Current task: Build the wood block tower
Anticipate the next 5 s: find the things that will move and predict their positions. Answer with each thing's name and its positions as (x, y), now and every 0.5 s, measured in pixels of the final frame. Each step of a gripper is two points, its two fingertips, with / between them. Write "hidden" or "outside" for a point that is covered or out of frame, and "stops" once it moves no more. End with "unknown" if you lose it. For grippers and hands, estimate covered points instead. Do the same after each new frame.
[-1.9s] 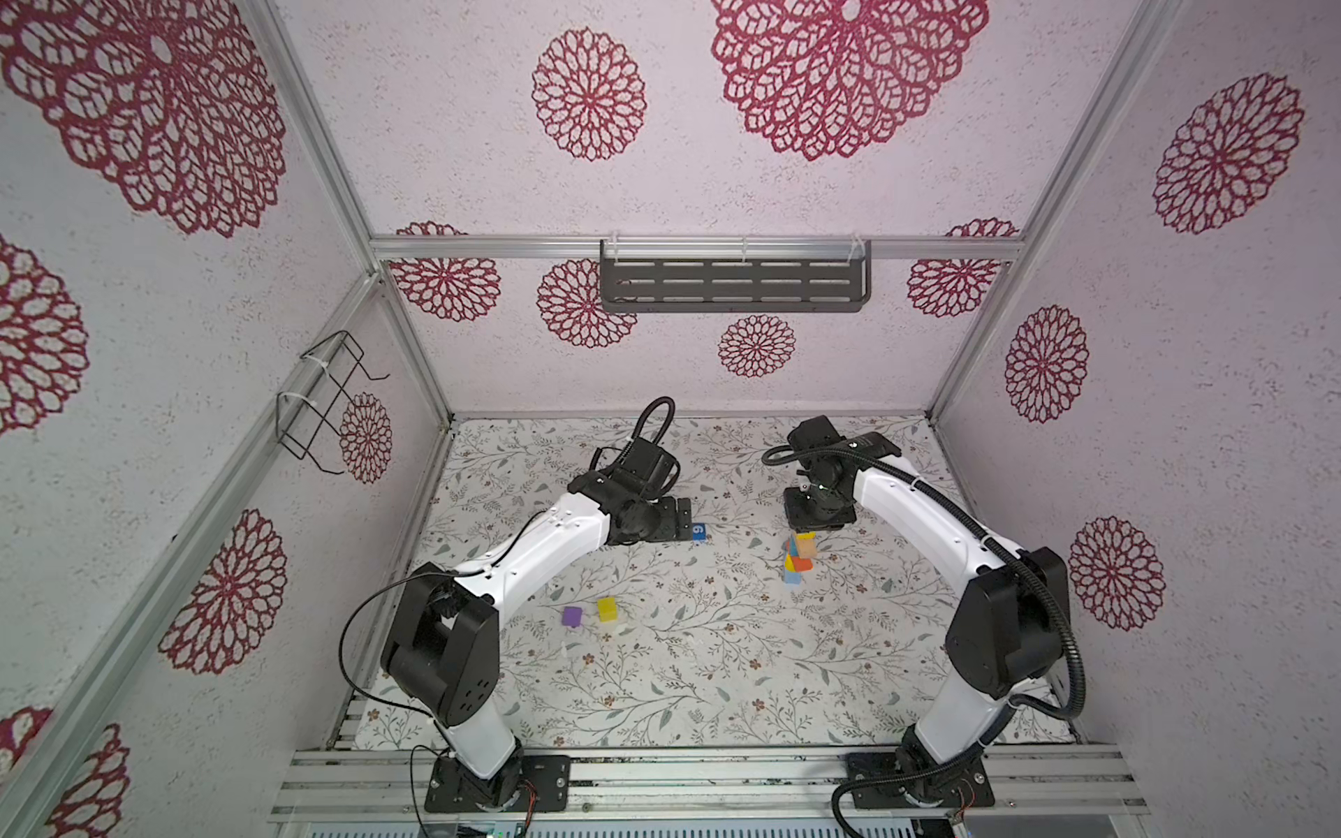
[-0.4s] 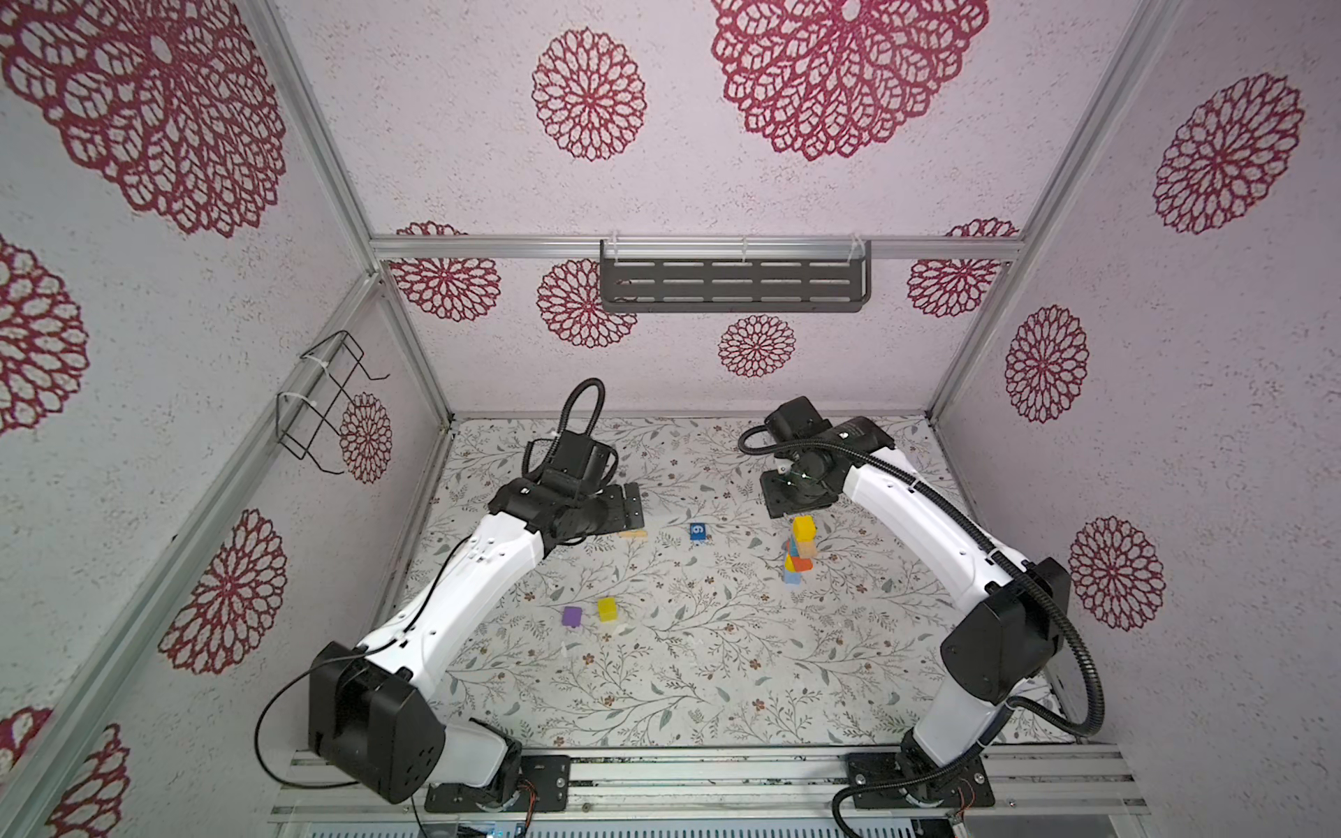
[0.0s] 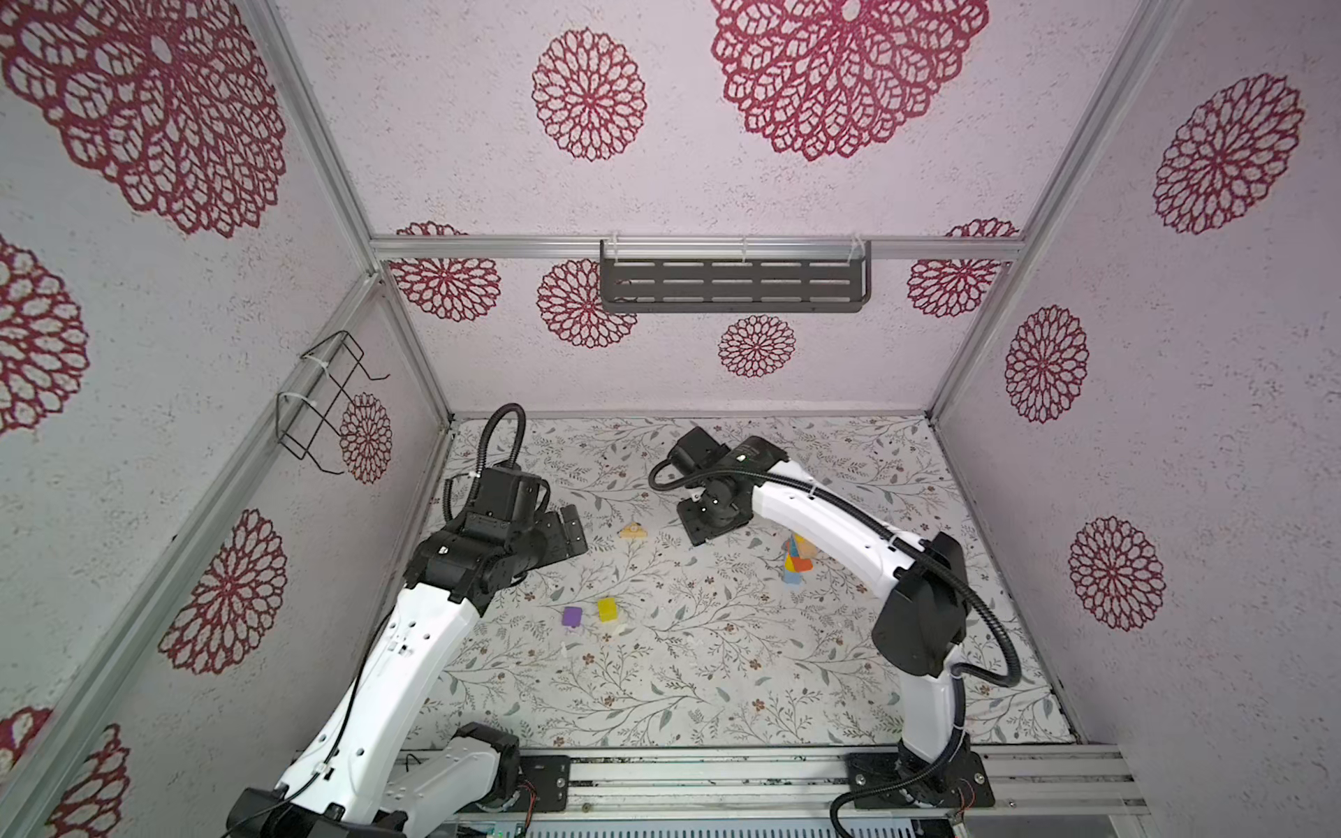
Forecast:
robot's left gripper: (523, 546)/(580, 527) (476, 580)/(532, 550) (473, 581)/(530, 553) (479, 579)/(534, 551) (494, 573)/(547, 547) (545, 535)/(600, 518) (589, 515)/(642, 503) stops
robot's right gripper: (690, 534)/(716, 523) (616, 589)/(642, 577) (594, 607)/(625, 594) (603, 606)/(621, 599) (629, 578)/(645, 572) (707, 492)/(725, 487) (785, 493)/(804, 490) (796, 492)/(814, 490) (802, 501)/(820, 500) stops

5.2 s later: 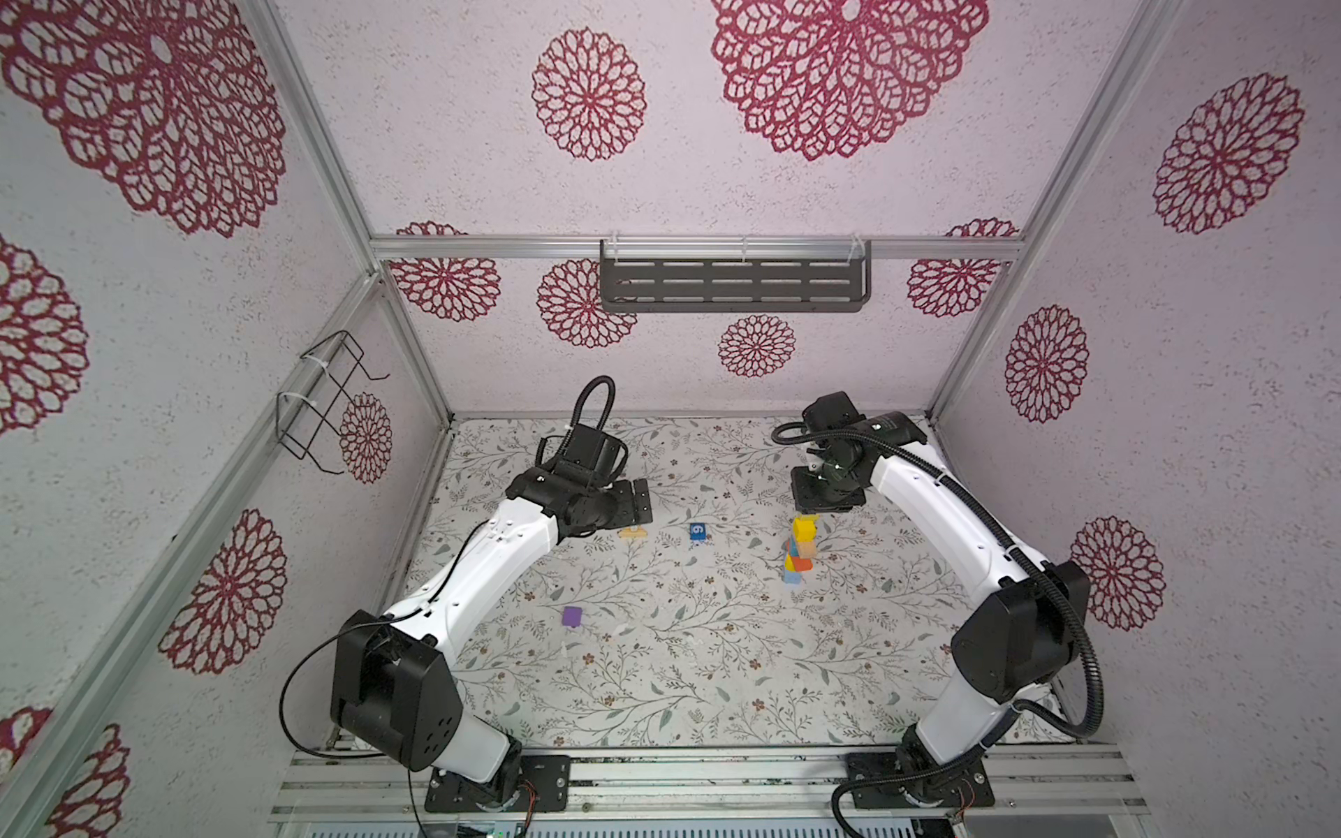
robot's left gripper: (596, 516)/(648, 506) (596, 515)/(648, 505) (596, 515)/(648, 505) (595, 515)/(648, 505) (595, 515)/(647, 505) (595, 515)/(647, 505) (594, 515)/(647, 504) (580, 516)/(634, 505) (522, 555)/(579, 536) (512, 565)/(570, 546) (514, 571)/(571, 552)
robot's right gripper: (799, 506)/(816, 505) (799, 506)/(817, 505) (802, 510)/(819, 510) (800, 510)/(817, 510) (799, 513)/(816, 512) (796, 513)/(819, 512) (794, 514)/(826, 512) (795, 467)/(831, 464) (712, 479)/(742, 473) (689, 505)/(717, 501) (687, 517)/(712, 515)

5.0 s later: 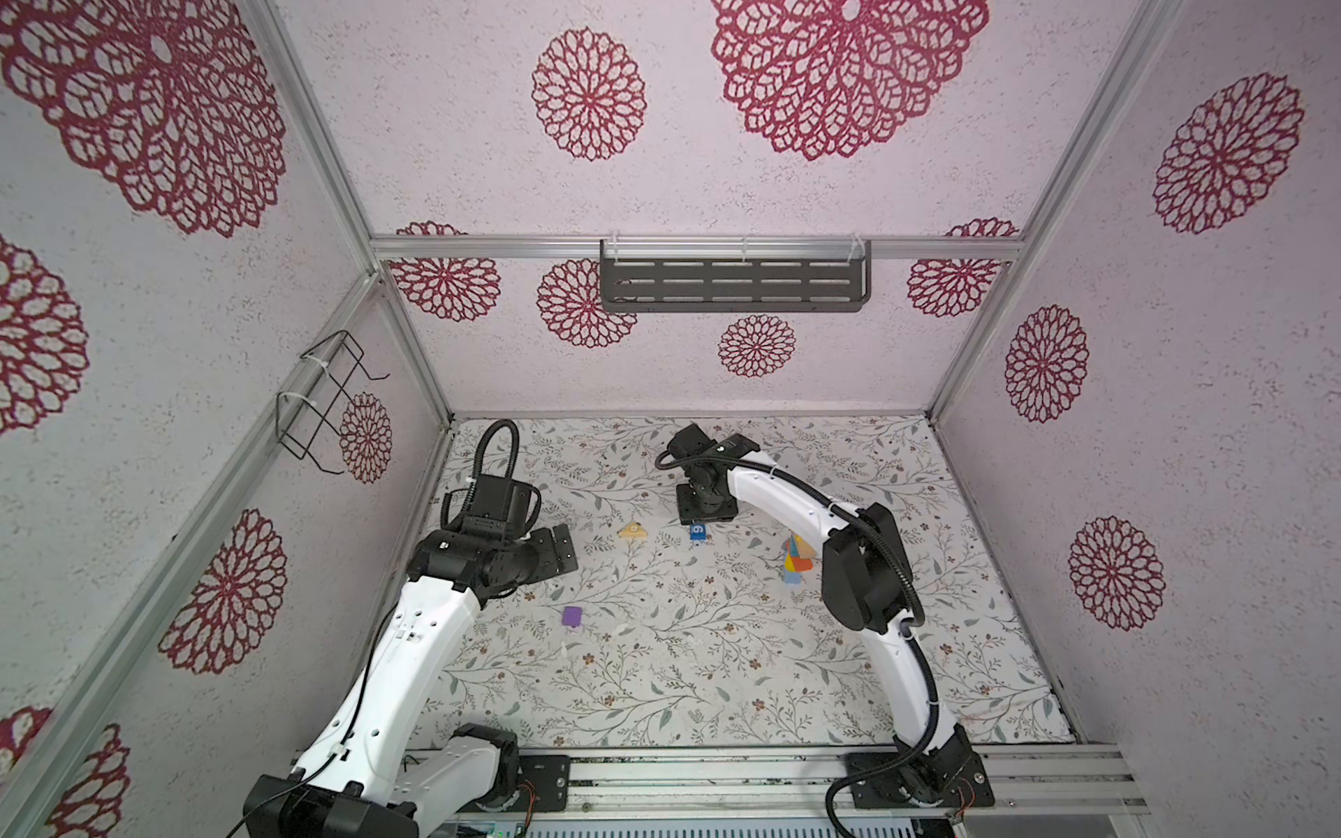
robot's left gripper: (514, 571)/(571, 552) (514, 574)/(570, 555) (513, 574)/(568, 555) (514, 574)/(569, 555) (522, 562)/(576, 544) (564, 543)/(619, 531) (586, 531)/(640, 521) stops
robot's right gripper: (687, 517)/(712, 515) (686, 525)/(709, 525) (691, 531)/(710, 531) (695, 531)/(709, 530) (704, 509)/(720, 507) (743, 484)/(760, 480) (795, 501)/(813, 499) stops

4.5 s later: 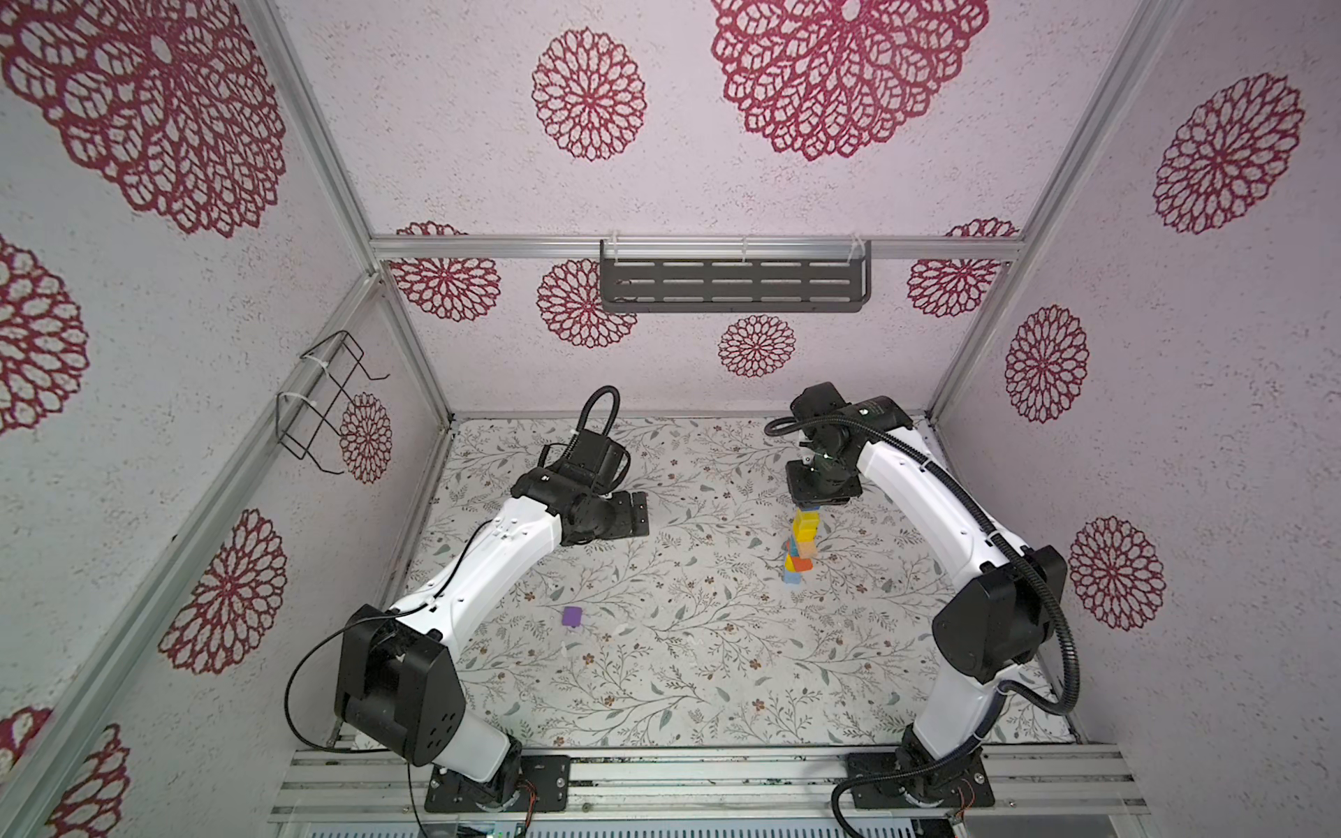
purple cube: (572, 616) (572, 616) (572, 616) (572, 616) (572, 616) (572, 616) (572, 616) hidden hidden (683, 559) (683, 559)
robot's left gripper: (590, 529)/(643, 521) (591, 527)/(644, 519) (591, 527)/(644, 520) (579, 546)/(625, 542) (555, 599)/(596, 594) (553, 612)/(593, 606) (559, 617)/(593, 611) (580, 613)/(598, 609) (655, 559)/(671, 556) (665, 558)/(701, 552) (629, 531)/(681, 520)
robot's right gripper: (799, 502)/(817, 500) (799, 508)/(817, 506) (796, 508)/(821, 505) (801, 497)/(829, 494) (798, 500)/(835, 498) (792, 499)/(830, 497) (793, 500)/(831, 497) (794, 502)/(833, 499) (807, 510)/(850, 507) (814, 515)/(860, 512) (784, 501)/(824, 496)

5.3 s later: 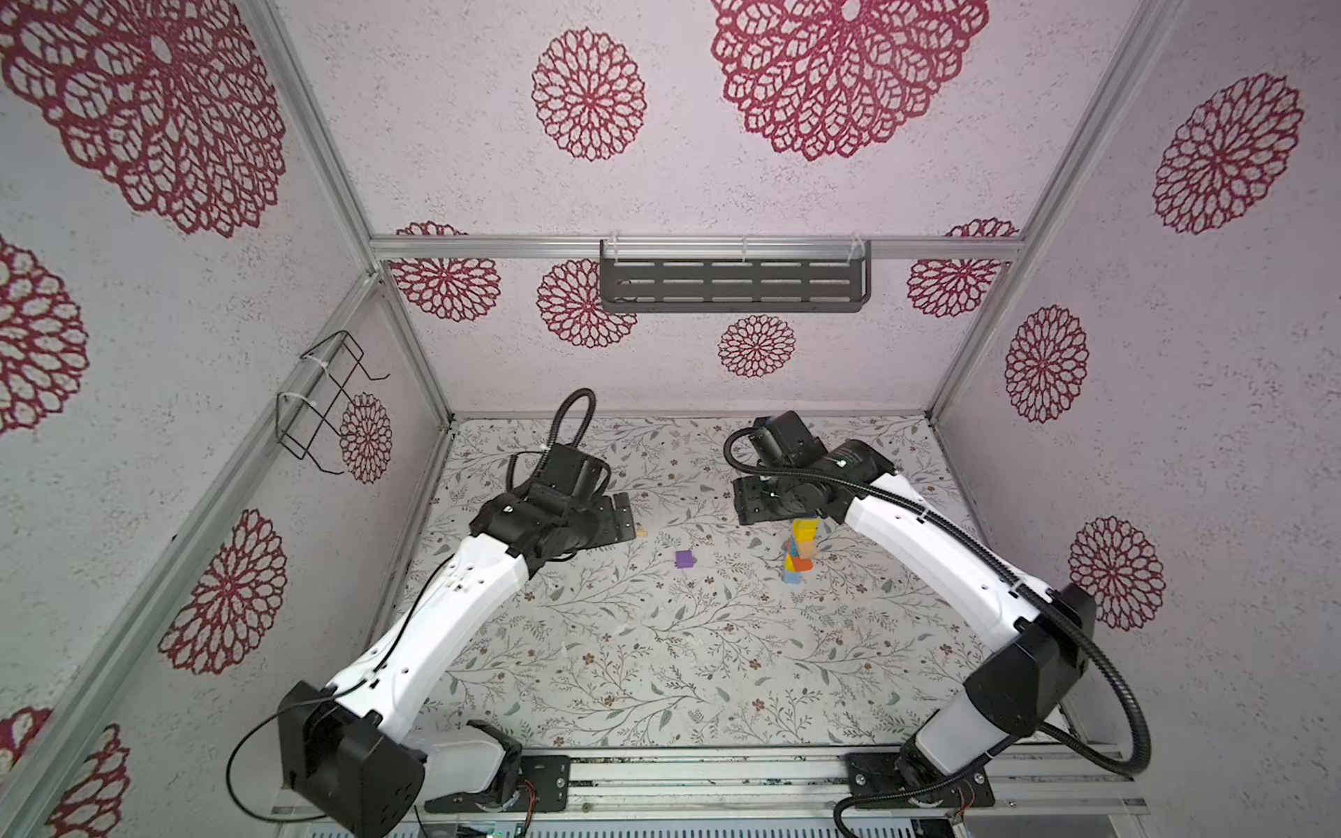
robot's left gripper: (573, 530)/(629, 517) (517, 557)/(574, 540) (516, 558)/(573, 542) (518, 560)/(574, 544) (518, 561)/(575, 545) (519, 562)/(575, 546) (519, 563)/(575, 547) (528, 561)/(584, 548) (561, 551)/(616, 542) (590, 532)/(644, 524) (609, 519)/(661, 513)
robot's right gripper: (737, 505)/(776, 500) (693, 529)/(725, 527) (678, 539)/(710, 538) (673, 555)/(702, 554) (675, 560)/(698, 559) (677, 560)/(694, 559) (678, 559)/(693, 558) (675, 537)/(690, 534) (708, 504)/(724, 500) (768, 492)/(786, 489) (799, 499)/(817, 497)

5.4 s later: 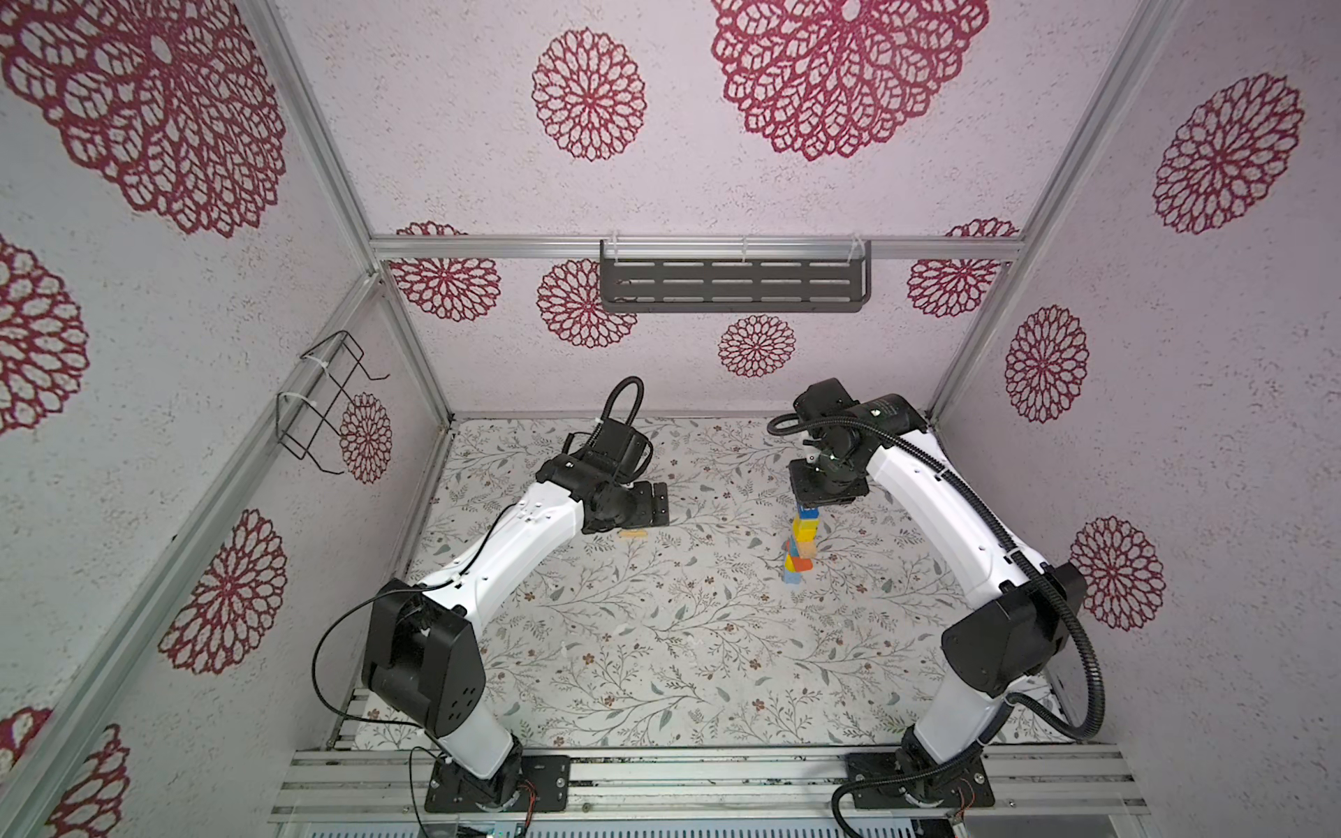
robot's right gripper: (803, 500)/(820, 498) (804, 502)/(821, 500) (803, 500)/(820, 499) (803, 498)/(820, 497) (802, 499)/(819, 498) (801, 501)/(818, 500) (800, 503)/(818, 501) (797, 505)/(822, 503) (807, 488)/(835, 485) (827, 487)/(863, 486) (826, 492)/(867, 491)

